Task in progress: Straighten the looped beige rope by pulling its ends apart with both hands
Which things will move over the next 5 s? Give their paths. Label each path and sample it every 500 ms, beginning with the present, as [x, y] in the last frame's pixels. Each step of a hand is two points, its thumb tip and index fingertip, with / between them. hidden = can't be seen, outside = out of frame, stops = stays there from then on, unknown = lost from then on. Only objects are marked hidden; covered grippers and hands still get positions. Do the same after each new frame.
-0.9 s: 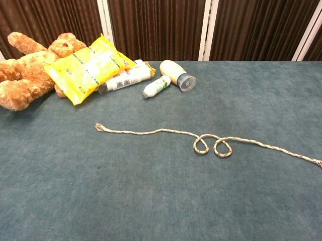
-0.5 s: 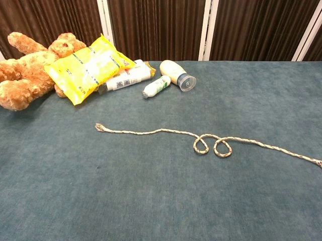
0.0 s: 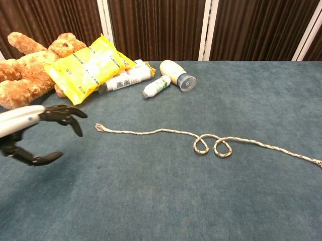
beige rope: [209, 140] [209, 140] [209, 140] [209, 140] [209, 140] [210, 140] [209, 140] [207, 139] [204, 139] [201, 139] [201, 139]
left robot hand: [62, 154]/[81, 136] [84, 136]/[96, 123] [96, 130]/[104, 121] [99, 131]/[103, 127] [99, 131]/[101, 128] [102, 131]/[104, 129] [100, 128]/[102, 125] [94, 125]/[95, 122] [81, 122]/[83, 120] [72, 120]/[74, 118] [72, 120]/[74, 117]
right robot hand: outside outside outside outside outside outside outside outside outside [321, 167]/[315, 146] [321, 167]/[317, 156]

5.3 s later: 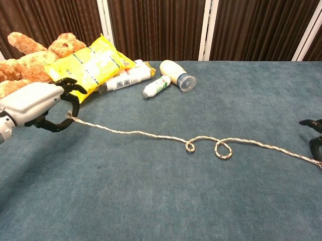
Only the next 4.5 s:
beige rope: [201, 139] [200, 139] [192, 137] [185, 134] [183, 134] [183, 138] [183, 142] [184, 145] stops
left robot hand: [72, 119]/[74, 117] [70, 117]/[71, 115] [48, 115]/[50, 112] [26, 114]/[27, 112] [22, 119]/[23, 117] [23, 125]/[24, 123] [24, 131]/[26, 129] [26, 134]/[30, 115] [14, 136]/[20, 104] outside

